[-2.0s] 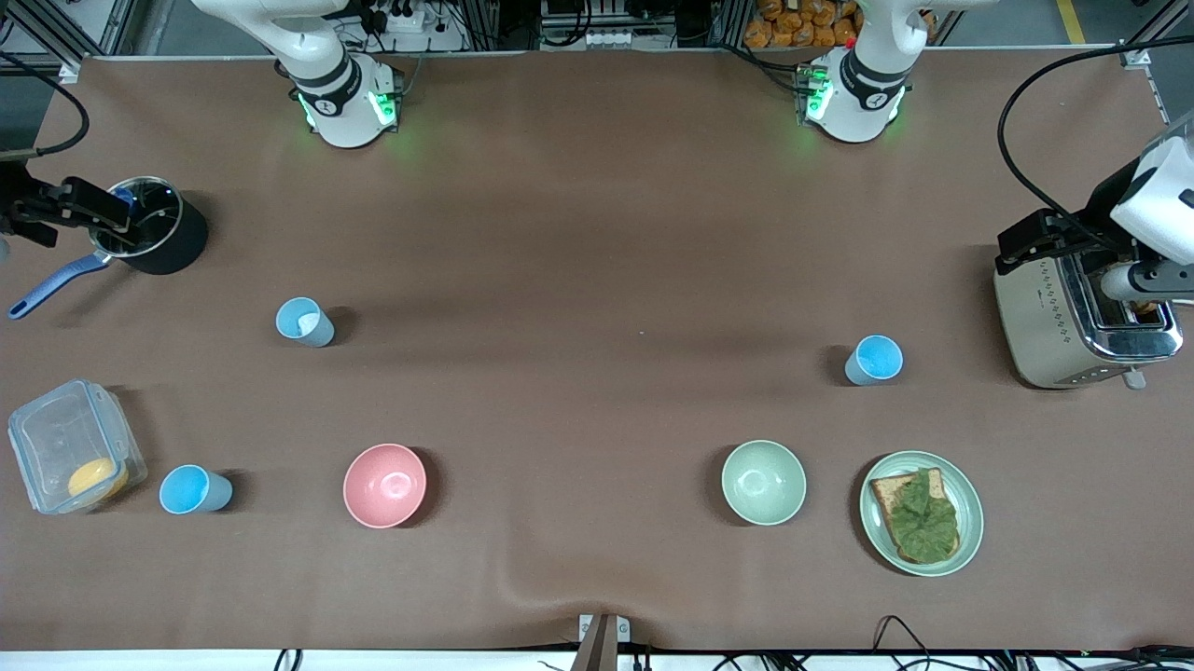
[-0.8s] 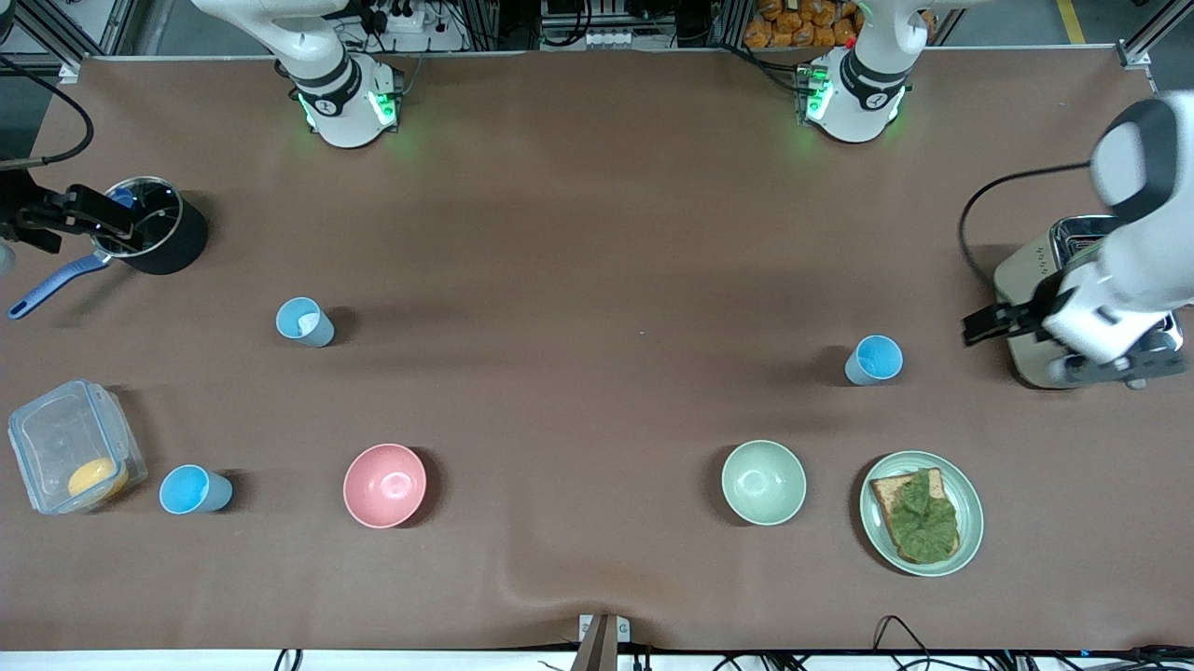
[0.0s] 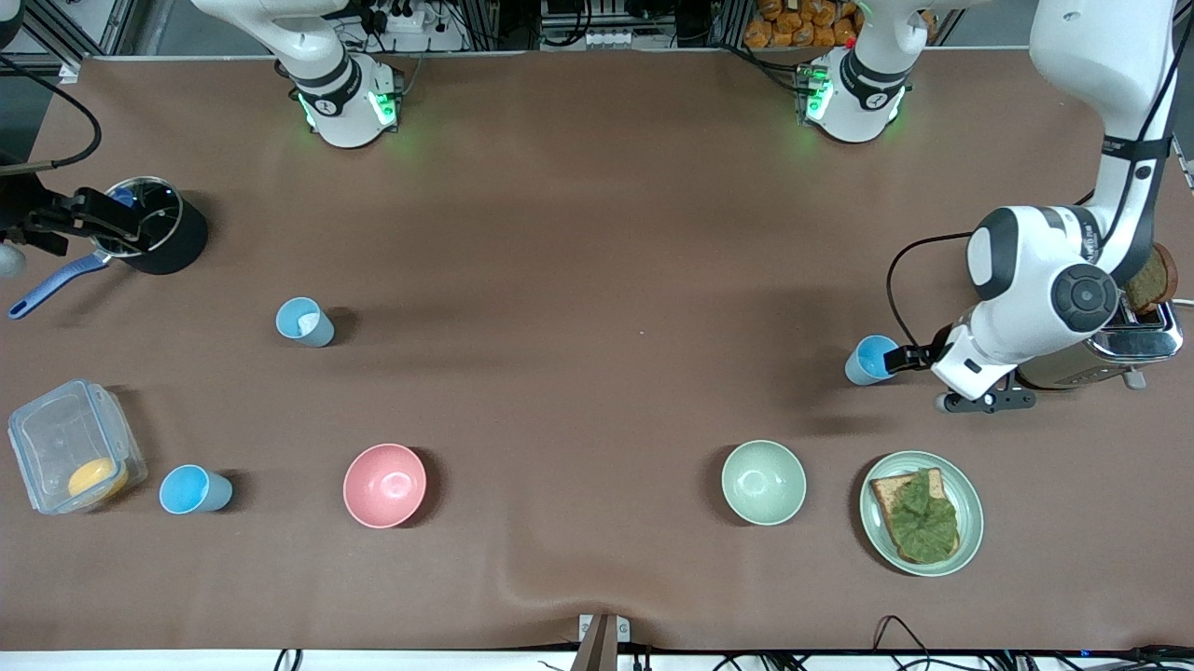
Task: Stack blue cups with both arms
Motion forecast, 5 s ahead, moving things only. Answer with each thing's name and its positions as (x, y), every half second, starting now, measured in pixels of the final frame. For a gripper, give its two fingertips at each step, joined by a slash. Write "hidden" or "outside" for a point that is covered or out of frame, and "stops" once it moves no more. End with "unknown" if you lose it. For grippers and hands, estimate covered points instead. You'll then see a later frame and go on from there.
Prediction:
blue cup with white piece inside: (304, 321) (304, 321) (304, 321) (304, 321) (304, 321) (304, 321) (308, 322) (311, 325) (317, 321) (339, 325) (457, 319)
empty blue cup: (873, 360) (873, 360) (873, 360) (873, 360) (873, 360) (873, 360) (870, 363) (883, 374) (895, 378) (905, 374) (905, 368)
robot's left gripper: (891, 370)/(943, 366) (883, 363)/(934, 360) (878, 362)/(928, 359) (874, 363)/(922, 360) (876, 363)/(910, 362) (885, 363)/(888, 363) (886, 365)/(888, 365) (903, 377)/(905, 377) (912, 381)/(914, 381) (928, 377)/(930, 377) (928, 372)/(930, 372)
robot's right gripper: (69, 248)/(145, 245) (70, 249)/(146, 246) (75, 251)/(150, 247) (211, 305)/(276, 292) (279, 333)/(336, 321) (302, 320)/(353, 310) (293, 313)/(343, 305) (310, 310)/(345, 305) (323, 313)/(324, 313) (345, 314)/(346, 314) (478, 306)/(479, 306)

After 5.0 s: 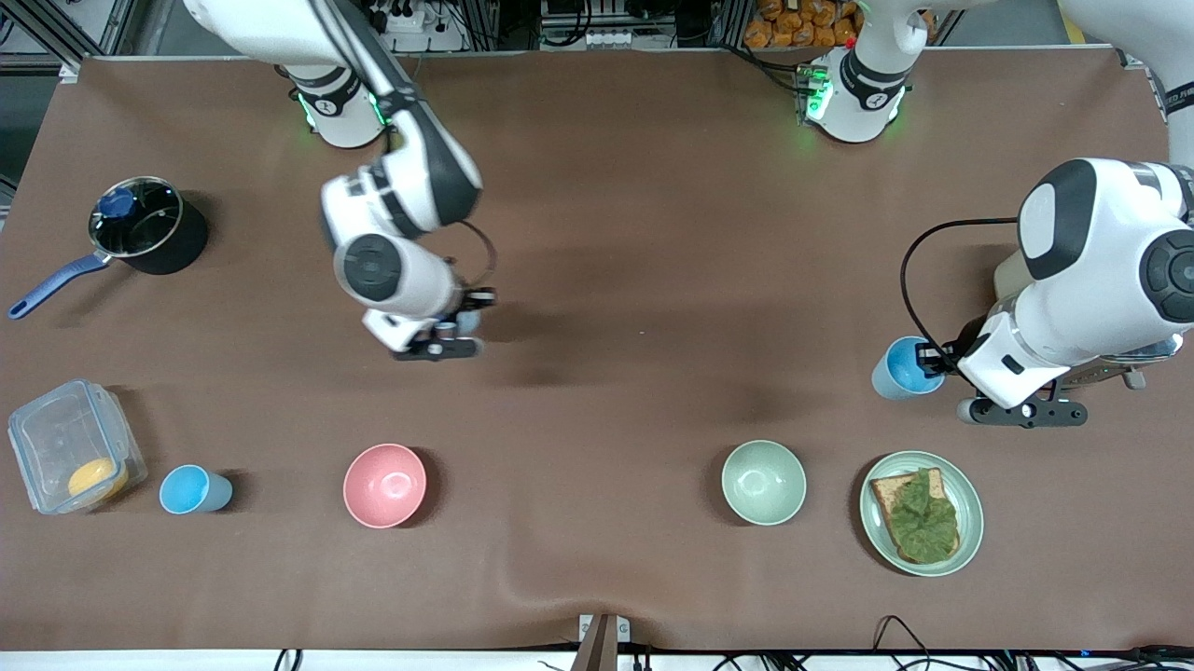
blue cup with white piece inside: (457, 319) hidden hidden (539, 321) stops
empty blue cup: (907, 369) (883, 360) (885, 352) (885, 345) (860, 339) (828, 333) (767, 322) (659, 309) (589, 310) (563, 310) (539, 312)
robot's left gripper: (928, 372)/(931, 372) (905, 364)/(907, 363) (907, 355)/(909, 354) (909, 345)/(911, 345) (898, 343)/(900, 343) (872, 340)/(874, 340) (786, 321)/(788, 321) (677, 307)/(679, 307) (595, 297)/(597, 296) (559, 292)/(560, 292) (557, 300)/(559, 299)
robot's right gripper: (468, 306)/(470, 305) (548, 315)/(550, 316) (550, 319)/(564, 319) (530, 321)/(580, 322) (470, 319)/(526, 324) (354, 323)/(412, 329) (198, 314)/(259, 324) (103, 296)/(169, 296) (83, 292)/(154, 292) (80, 282)/(156, 280) (62, 271)/(140, 270)

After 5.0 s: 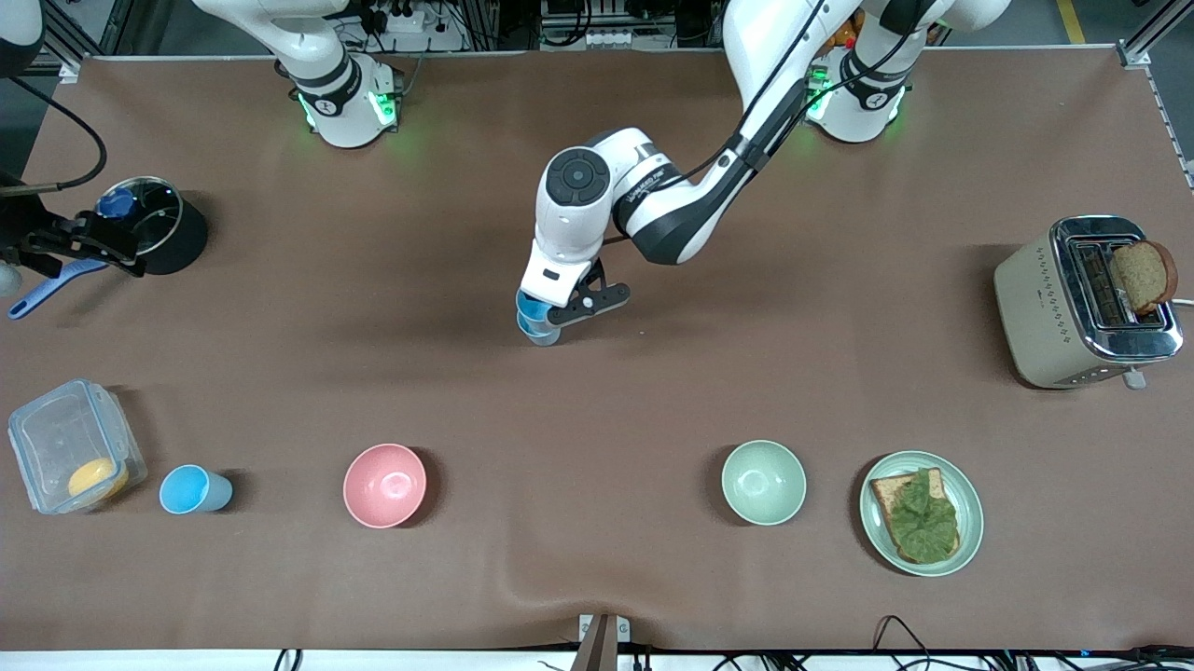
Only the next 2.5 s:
robot's left gripper: (557, 299)/(559, 299) (548, 309)/(569, 302) (677, 346)/(737, 327) (830, 343)/(900, 330) (893, 323)/(967, 315) (955, 290)/(1034, 286)

